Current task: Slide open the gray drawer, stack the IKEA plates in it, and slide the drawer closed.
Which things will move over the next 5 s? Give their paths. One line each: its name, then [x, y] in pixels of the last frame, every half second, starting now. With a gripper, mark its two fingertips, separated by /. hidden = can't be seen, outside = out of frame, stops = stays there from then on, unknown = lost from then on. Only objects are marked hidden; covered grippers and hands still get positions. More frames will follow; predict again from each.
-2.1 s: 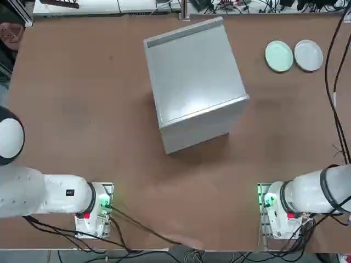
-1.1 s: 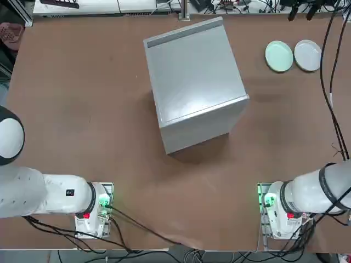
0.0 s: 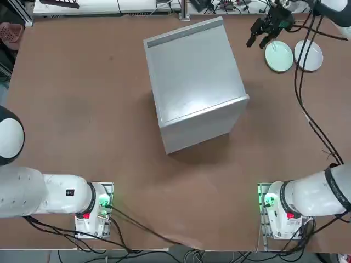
gray wooden drawer: hidden hidden hidden hidden hidden hidden hidden [229, 72] [240, 69] [245, 67] [251, 66]
right gripper: [248, 47]/[261, 48] [239, 55]/[251, 58] [235, 60]/[244, 64] [234, 60]/[242, 65] [233, 59]/[240, 66] [233, 59]/[239, 68] [239, 58]/[245, 66] [252, 55]/[259, 62] [264, 51]/[271, 56] [272, 46]/[280, 48] [281, 42]/[290, 40]

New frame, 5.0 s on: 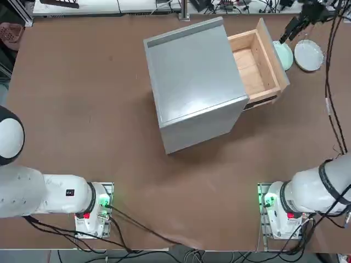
mint green plate: [279, 56] [279, 56] [279, 56] [279, 56] [279, 56] [279, 56] [278, 58] [280, 53] [286, 33] [293, 16] [285, 19]
right gripper: [281, 42]/[290, 40] [287, 40]/[299, 40] [288, 47]/[301, 50] [287, 55]/[299, 59] [287, 64]/[295, 68] [286, 66]/[292, 70] [288, 65]/[291, 66] [292, 55]/[295, 56] [300, 37]/[303, 38] [309, 19]/[313, 21] [301, 20]/[305, 22]

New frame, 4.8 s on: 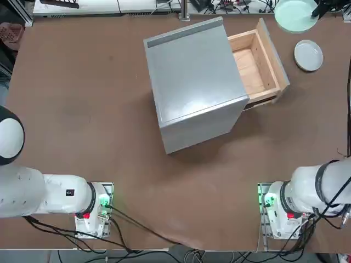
mint green plate: [296, 14] [274, 24] [258, 39] [245, 52] [238, 67] [237, 71] stops
right gripper: [313, 16]/[318, 18] [289, 25]/[293, 26] [273, 36]/[277, 38] [260, 47]/[263, 48] [253, 48]/[262, 48] [267, 31]/[282, 30] [282, 30]/[297, 32] [295, 35]/[309, 41] [306, 42]/[318, 51] [310, 53]/[321, 64] [313, 61]/[322, 72]

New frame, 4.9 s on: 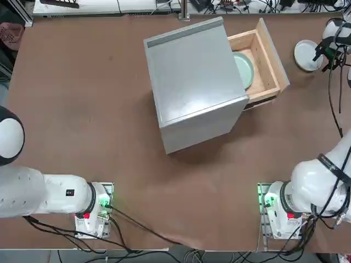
white plate: [308, 55] [308, 55] [307, 55] [306, 54] [305, 44] [305, 27] [309, 5] [302, 1] [282, 23] [262, 45] [254, 53]
right gripper: [314, 60]/[323, 71] [312, 63]/[320, 73] [312, 67]/[317, 71] [313, 66]/[316, 69] [315, 53]/[318, 56] [317, 35]/[320, 38] [320, 15]/[324, 18] [313, 8]/[318, 10] [294, 24]/[298, 26] [275, 41]/[279, 42] [268, 47]/[271, 48]

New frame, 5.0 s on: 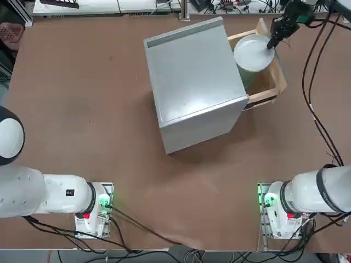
gray wooden drawer: [251, 66] [251, 66] [251, 66] [251, 66] [251, 66] [248, 67] [242, 68] [227, 72] [214, 76] hidden hidden
white plate: [254, 53] [240, 60] [238, 66] [237, 70] [237, 70] [234, 70] [228, 71] hidden hidden hidden hidden
right gripper: [268, 47]/[271, 48] [254, 53]/[258, 54] [257, 42]/[268, 43] [264, 40]/[277, 40] [277, 45]/[283, 45] [277, 48]/[281, 49] [266, 50]/[269, 51] [250, 54]/[253, 56] [238, 59]/[241, 61] [233, 59]/[235, 61] [243, 46]/[247, 46]

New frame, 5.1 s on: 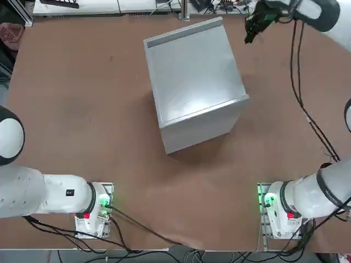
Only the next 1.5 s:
right gripper: [246, 43]/[250, 43] [261, 26]/[273, 25] [276, 14]/[294, 13] [288, 19]/[308, 19]

